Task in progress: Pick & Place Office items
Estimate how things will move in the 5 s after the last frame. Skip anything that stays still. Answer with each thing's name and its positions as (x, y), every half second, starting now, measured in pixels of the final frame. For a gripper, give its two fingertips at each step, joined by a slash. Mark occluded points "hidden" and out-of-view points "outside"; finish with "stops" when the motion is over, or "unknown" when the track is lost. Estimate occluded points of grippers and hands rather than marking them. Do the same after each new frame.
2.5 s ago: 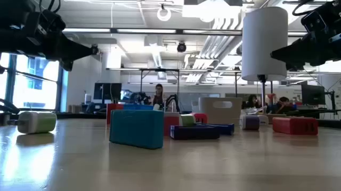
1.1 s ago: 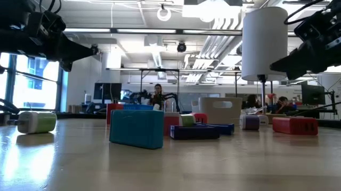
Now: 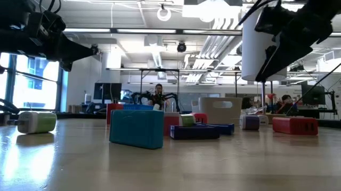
purple and white charger: (249, 123) (249, 123) (249, 123) (249, 123) (250, 123) (247, 114) (230, 69) (204, 42) (201, 80) (201, 95) hidden
robot's right gripper: (262, 78)/(257, 83) (251, 105)/(248, 105) (246, 120)/(241, 117) (248, 133)/(242, 128) (247, 132)/(244, 129) (248, 126)/(246, 124) (223, 74)/(224, 74) (200, 47)/(203, 48) (199, 84)/(202, 83) (199, 100)/(202, 99) (201, 107)/(205, 106)

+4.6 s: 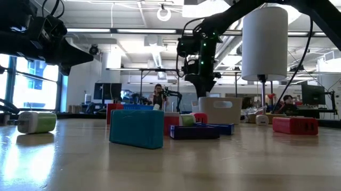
robot's right gripper: (201, 100)/(205, 99) (201, 109)/(205, 108) (202, 121)/(206, 119) (201, 121)/(206, 120) (200, 111)/(205, 110) (200, 111)/(205, 110) (202, 112)/(207, 111) (205, 118)/(210, 116) (203, 118)/(211, 116) (198, 93)/(207, 92) (192, 57)/(199, 60)

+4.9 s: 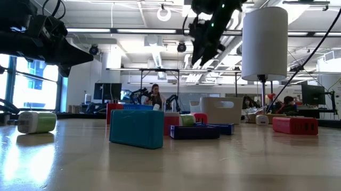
robot's left gripper: (92, 61)/(92, 61) (91, 61)/(91, 61) (90, 60)/(90, 60) (90, 60)/(90, 60) (90, 60)/(90, 60) (92, 60)/(92, 60) (92, 60)/(92, 60) (91, 61)/(91, 61) (93, 56)/(93, 56) (94, 52)/(94, 52) (94, 51)/(94, 51)
robot's right gripper: (193, 63)/(201, 65) (200, 46)/(206, 51) (223, 43)/(226, 45) (255, 22)/(255, 22) (273, 19)/(272, 23) (245, 63)/(244, 61) (250, 82)/(246, 83) (250, 83)/(245, 84) (252, 86)/(247, 86) (250, 86)/(245, 87) (230, 77)/(225, 78)

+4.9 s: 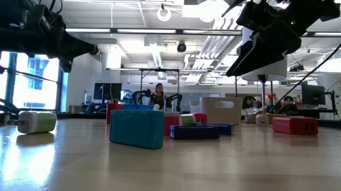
pink cube charger: (198, 120) (198, 120) (198, 120) (198, 120) (198, 120) (198, 120) (197, 120) (194, 120) (188, 120) (185, 120) (185, 120)
robot's right gripper: (233, 76)/(227, 77) (212, 96)/(207, 94) (203, 118)/(201, 111) (203, 116)/(198, 111) (205, 116)/(197, 111) (207, 117)/(198, 113) (203, 121)/(196, 117) (196, 127)/(191, 122) (195, 126)/(194, 125) (193, 124)/(194, 123) (194, 123)/(194, 115)

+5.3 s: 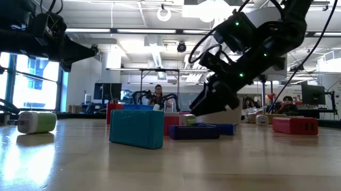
pink cube charger: (184, 120) (184, 120) (184, 120) (184, 120) (184, 120) (185, 120) (186, 120) (185, 120) (182, 105) (182, 101) (183, 101)
robot's left gripper: (94, 57)/(94, 57) (94, 64)/(94, 64) (93, 73)/(93, 73) (93, 76)/(93, 76) (93, 75)/(93, 75) (93, 75)/(93, 75) (95, 73)/(95, 73) (95, 73)/(95, 73) (101, 49)/(101, 49) (109, 41)/(109, 40) (109, 38)/(109, 37)
robot's right gripper: (188, 115)/(189, 109) (183, 111)/(186, 108) (184, 112)/(185, 110) (184, 118)/(185, 116) (183, 122)/(183, 118) (186, 124)/(182, 120) (190, 128)/(186, 125) (187, 126)/(185, 123) (186, 109)/(184, 106) (186, 105)/(185, 102) (187, 107)/(186, 103)

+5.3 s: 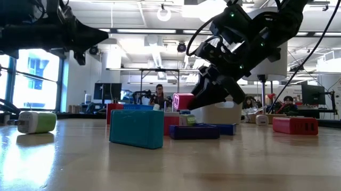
pink cube charger: (184, 101) (184, 102) (184, 102) (180, 92) (165, 46) (164, 43) (165, 48) (163, 47) (160, 42) (156, 36) (155, 32)
robot's left gripper: (109, 38)/(109, 37) (106, 21)/(105, 19) (116, 4)/outside (143, 13)/(140, 11) (143, 23)/(140, 33) (149, 32)/(146, 47) (159, 36)/(155, 54) (162, 35)/(158, 51) (163, 23)/(161, 39) (162, 26)/(161, 36) (157, 31)/(157, 40)
robot's right gripper: (188, 107)/(186, 103) (188, 107)/(186, 104) (188, 108)/(186, 104) (182, 96)/(181, 93) (167, 50)/(166, 56) (167, 44)/(165, 53) (167, 46)/(166, 55) (166, 46)/(166, 55) (162, 36)/(161, 45) (162, 34)/(161, 45) (165, 36)/(165, 50)

